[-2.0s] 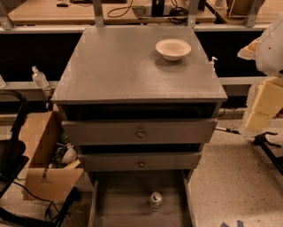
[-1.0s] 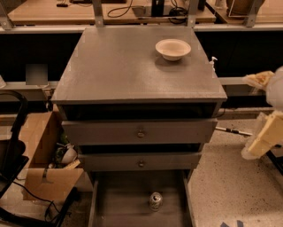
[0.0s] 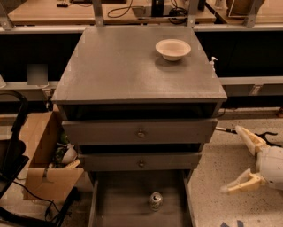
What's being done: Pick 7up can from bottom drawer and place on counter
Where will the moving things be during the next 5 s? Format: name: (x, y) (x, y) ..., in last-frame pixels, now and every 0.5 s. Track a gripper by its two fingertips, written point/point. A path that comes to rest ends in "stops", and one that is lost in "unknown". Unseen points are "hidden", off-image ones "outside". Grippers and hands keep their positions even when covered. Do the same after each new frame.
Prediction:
robot gripper: (237, 128)/(222, 190) (237, 131)/(223, 194) (228, 138)/(215, 198) (215, 149)/(203, 203) (206, 161)/(194, 209) (198, 170)/(187, 214) (190, 172)/(181, 214) (177, 177)/(169, 216) (167, 182)/(160, 215) (157, 187)/(153, 212) (148, 192)/(145, 210)

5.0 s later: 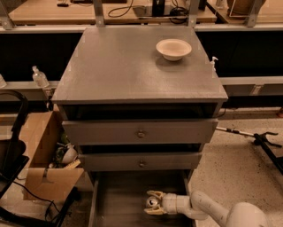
7up can: (153, 203) (153, 203) (156, 203) (170, 186) (181, 155) (184, 123) (175, 98) (175, 90) (175, 67) (159, 59) (146, 49)
robot gripper: (148, 192)/(145, 210) (147, 193)/(146, 210) (149, 193)/(150, 211) (164, 171)/(168, 190) (176, 138)/(179, 157) (179, 104)/(180, 124) (169, 77)/(168, 96) (170, 69)/(169, 88) (169, 46)/(171, 64) (152, 40)/(152, 52) (139, 31)/(137, 40)

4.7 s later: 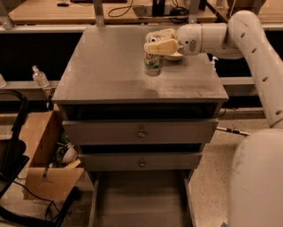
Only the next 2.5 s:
7up can: (154, 56) (142, 45) (131, 45) (120, 51) (110, 57) (110, 57)
robot gripper: (147, 38)/(145, 48) (136, 27)/(133, 37) (124, 28)/(121, 37) (112, 35)/(109, 43) (101, 41)/(98, 49) (100, 41)/(97, 49)

